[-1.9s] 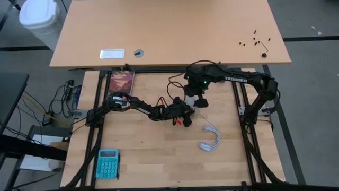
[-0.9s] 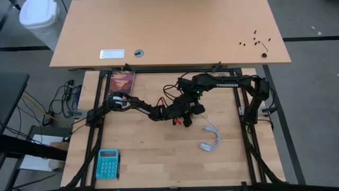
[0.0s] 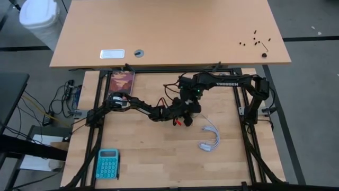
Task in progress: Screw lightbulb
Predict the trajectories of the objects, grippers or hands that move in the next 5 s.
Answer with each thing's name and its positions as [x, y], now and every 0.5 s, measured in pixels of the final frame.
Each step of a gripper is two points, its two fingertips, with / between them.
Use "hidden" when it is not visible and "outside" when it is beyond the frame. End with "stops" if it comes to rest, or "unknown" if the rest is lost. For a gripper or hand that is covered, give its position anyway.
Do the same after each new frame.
robot's right gripper: [191, 108]/[190, 101] [191, 106]/[192, 99] [190, 107]/[193, 101] [190, 110]/[194, 102] [197, 106]/[198, 96] [197, 106]/[193, 95] [196, 106]/[189, 97] [193, 108]/[184, 99] [192, 107]/[186, 100] stops

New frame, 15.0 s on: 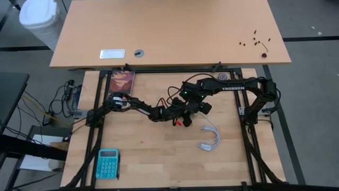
robot's right gripper: [194, 110]/[186, 104] [194, 109]/[188, 103] [194, 110]/[189, 103] [192, 112]/[191, 104] [192, 112]/[194, 105] [191, 113]/[193, 104] [195, 109]/[190, 98] [194, 111]/[187, 100] [200, 112]/[195, 102] [200, 110]/[197, 99] [208, 118]/[204, 108]

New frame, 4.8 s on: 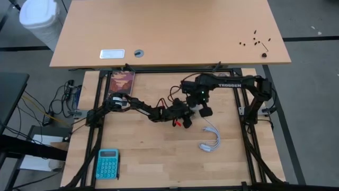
robot's right gripper: [202, 115]/[199, 105] [200, 108]/[197, 97] [199, 112]/[195, 101] [199, 108]/[196, 96] [198, 112]/[193, 101] [201, 109]/[197, 98] [195, 111]/[191, 101] [203, 115]/[199, 105] [196, 106]/[195, 97] [199, 111]/[198, 102] [196, 113]/[195, 104]

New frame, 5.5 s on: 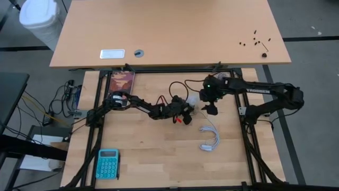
robot's right gripper: [201, 110]/[200, 101] [196, 108]/[192, 98] [197, 111]/[193, 102] [205, 110]/[202, 101] [199, 108]/[195, 100] [196, 110]/[190, 100] [194, 111]/[187, 102] [196, 111]/[189, 103] [203, 112]/[199, 104] [202, 112]/[200, 104] [190, 114]/[188, 105]

